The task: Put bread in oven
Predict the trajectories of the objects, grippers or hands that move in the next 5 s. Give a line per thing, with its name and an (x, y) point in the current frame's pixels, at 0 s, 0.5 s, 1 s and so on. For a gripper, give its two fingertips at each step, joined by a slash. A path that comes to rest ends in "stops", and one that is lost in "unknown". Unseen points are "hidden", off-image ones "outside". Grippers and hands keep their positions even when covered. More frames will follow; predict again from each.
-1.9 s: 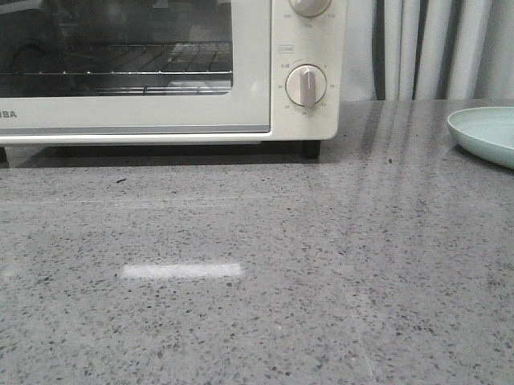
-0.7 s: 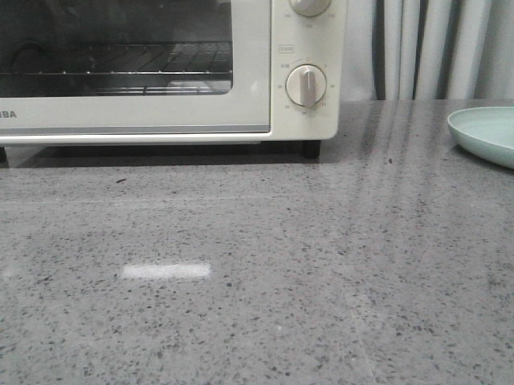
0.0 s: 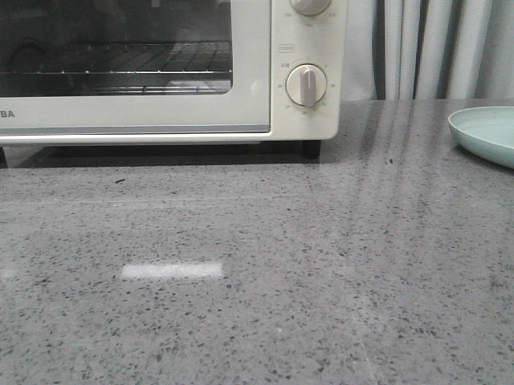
oven door with glass window: (134, 66) (134, 66) (134, 66) (134, 66) (134, 85) (133, 161) (135, 181) stops
wire oven rack: (128, 59) (128, 59) (128, 59) (128, 59) (128, 56) (128, 71) (128, 82) stops

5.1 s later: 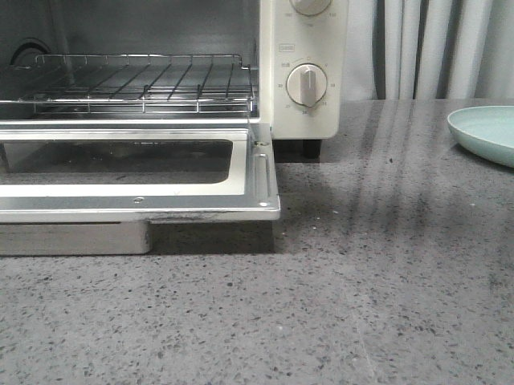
golden croissant: hidden (113, 51) (113, 57) (109, 57) (107, 61) stops
black robot gripper: outside (136, 71)/(149, 58) (136, 76)/(149, 63) (108, 87)/(151, 62) outside outside outside outside outside outside outside

